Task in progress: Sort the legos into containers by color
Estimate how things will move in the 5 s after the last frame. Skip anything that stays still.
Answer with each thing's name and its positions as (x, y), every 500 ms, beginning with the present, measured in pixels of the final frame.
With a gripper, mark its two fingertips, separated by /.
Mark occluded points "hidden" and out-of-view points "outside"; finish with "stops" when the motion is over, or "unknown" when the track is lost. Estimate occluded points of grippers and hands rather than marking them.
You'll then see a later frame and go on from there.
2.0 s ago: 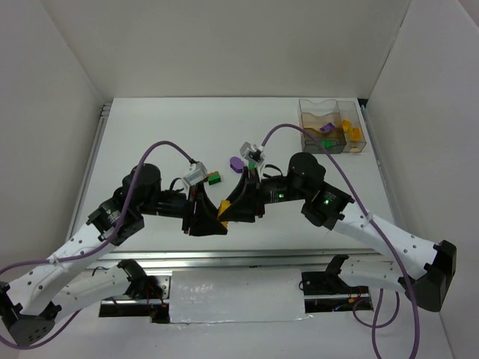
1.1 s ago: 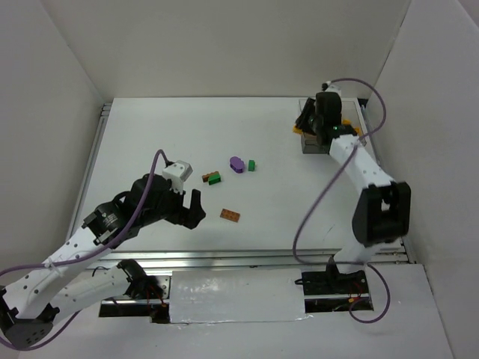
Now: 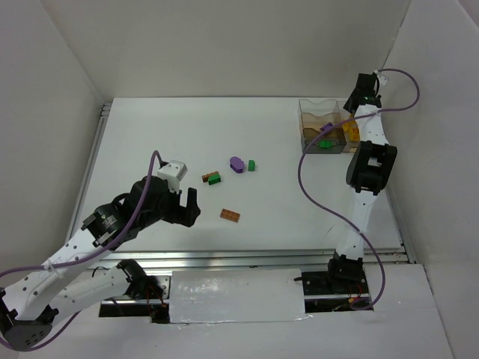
rounded purple lego: (237, 165) (237, 165) (237, 165) (237, 165) (237, 165) (236, 165) (244, 151) (327, 106) (325, 120) (319, 121) (312, 124)
robot's left gripper: (174, 201)/(199, 210) (173, 201)/(198, 209) (159, 196)/(186, 199) (143, 193)/(171, 190) (149, 193)/(177, 192) (152, 192)/(179, 192) stops
robot's right gripper: (351, 109)/(362, 114) (346, 106)/(361, 115) (259, 113)/(283, 117) (224, 151)/(241, 148) (228, 164)/(244, 158) (231, 169)/(241, 165) (232, 149)/(242, 147) (325, 102)/(336, 107) (322, 116)/(332, 121) (320, 114)/(329, 119) (313, 113)/(328, 122)

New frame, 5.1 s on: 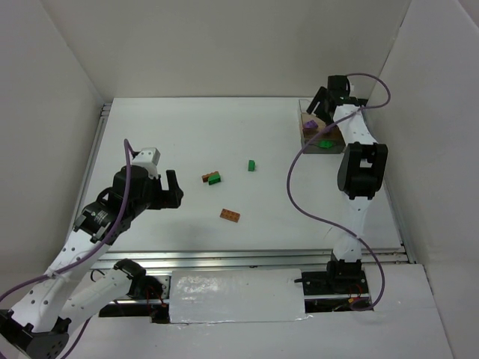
small green lego brick: (251, 165) (251, 165) (251, 165) (252, 166) (289, 147) (318, 132) hidden hidden (309, 142) stops
robot's right gripper: (309, 113)/(325, 122) (242, 132)/(261, 134) (244, 163)/(260, 164) (248, 167)/(254, 167) (299, 135)/(305, 136) (318, 135)/(323, 137) (314, 133)/(326, 138) (245, 153)/(266, 154) (209, 173)/(231, 168) (206, 181)/(224, 174) (210, 184)/(222, 179)

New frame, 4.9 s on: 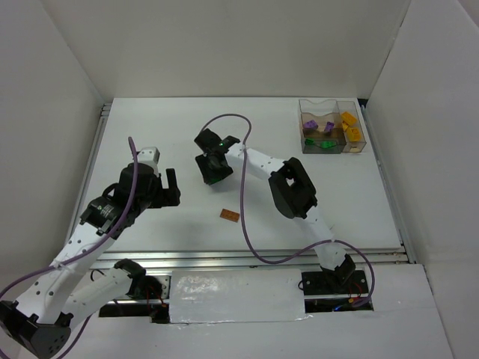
green lego brick: (215, 179) hidden hidden hidden hidden hidden hidden hidden (219, 214) (216, 218) (214, 221)
brown lego plate: hidden (211, 178) hidden hidden (211, 201) (205, 201) (205, 199) (209, 198) (214, 207) (212, 211) (211, 213)
robot's left gripper: (152, 193)/(179, 192) (152, 193)/(179, 192) (176, 198)/(198, 198) (187, 203)/(205, 203) (176, 193)/(196, 192) (194, 198)/(210, 197) (204, 199)/(209, 199) (205, 197)/(210, 199) (213, 208)/(213, 214) (211, 211)/(211, 218) (211, 213)/(210, 221)
robot's right gripper: (209, 184)/(222, 178) (211, 185)/(221, 180) (197, 203)/(207, 194) (198, 205)/(209, 195) (207, 203)/(219, 193) (203, 209)/(212, 197) (202, 207)/(212, 195) (207, 209)/(222, 189) (224, 223)/(225, 204) (220, 218)/(222, 206) (217, 218)/(217, 211)

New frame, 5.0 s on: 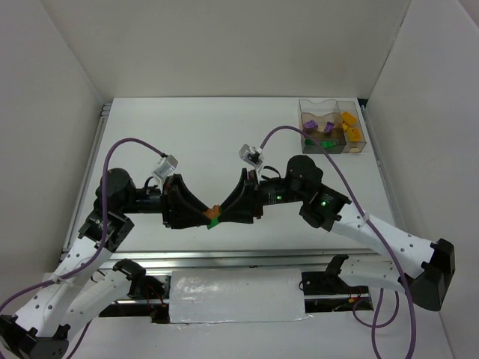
green lego brick: (214, 221) (214, 222) (217, 218) (231, 200) hidden hidden hidden (314, 139) stops
brown lego plate: (211, 213) (213, 213) (212, 210) (209, 197) (190, 195) (189, 195) (190, 196) (192, 198) (203, 213) (201, 229) (201, 231)
robot's left gripper: (211, 213)/(210, 221) (213, 212)/(212, 220) (212, 210)/(212, 218) (207, 195)/(209, 203) (184, 197)/(193, 200) (184, 197)/(193, 200) (185, 198)/(194, 201) (186, 198)/(194, 202) (202, 216)/(204, 224) (202, 228)/(202, 239) (202, 229)/(202, 239)
robot's right gripper: (217, 218)/(217, 211) (214, 222)/(214, 215) (217, 220)/(216, 212) (231, 201)/(234, 196) (314, 144)/(322, 148) (325, 131)/(332, 135) (319, 134)/(326, 137) (304, 133)/(320, 140) (221, 202)/(224, 192) (219, 241)/(211, 225) (204, 237)/(201, 225)

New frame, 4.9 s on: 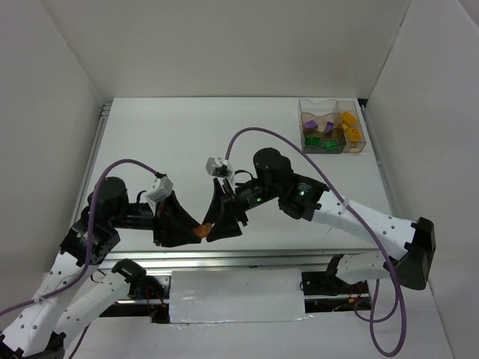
brown lego plate: (201, 231) (201, 230) (201, 229) (201, 228) (202, 225) (205, 209) (242, 156) hidden hidden hidden hidden
robot's left gripper: (203, 228)/(202, 239) (202, 227)/(202, 238) (202, 227)/(202, 237) (202, 227)/(202, 237) (202, 224)/(203, 241) (193, 205)/(205, 222) (165, 190)/(188, 196) (152, 191)/(178, 191) (155, 192)/(181, 193) stops
robot's right gripper: (206, 239)/(202, 226) (203, 236)/(202, 225) (204, 238)/(203, 228) (202, 238)/(201, 226) (203, 235)/(203, 226) (207, 223)/(208, 215) (234, 172)/(242, 170) (305, 103)/(312, 107) (319, 98)/(325, 102) (327, 103)/(332, 108) (322, 107)/(326, 113)

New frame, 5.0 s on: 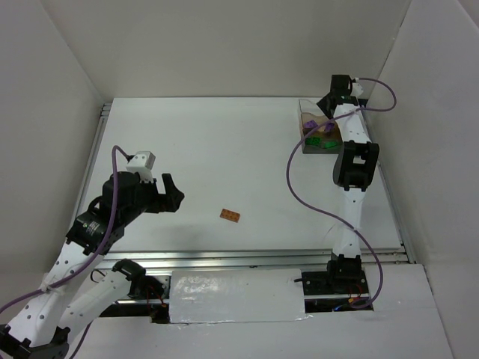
robot's left gripper: (157, 192)/(183, 194) (158, 193)/(183, 194) (163, 195)/(189, 196) (135, 191)/(163, 185) (142, 193)/(169, 189) (145, 193)/(172, 190) (145, 193)/(171, 190) (143, 193)/(170, 190) (145, 193)/(172, 191) (150, 193)/(176, 192) (153, 194)/(179, 193)
robot's right gripper: (321, 107)/(326, 113) (316, 103)/(324, 113) (271, 102)/(293, 113) (233, 188)/(258, 193) (219, 204)/(242, 211) (221, 212)/(243, 218) (225, 213)/(242, 217) (236, 185)/(253, 186) (291, 95)/(307, 96) (307, 103)/(323, 102) (310, 104)/(324, 103)

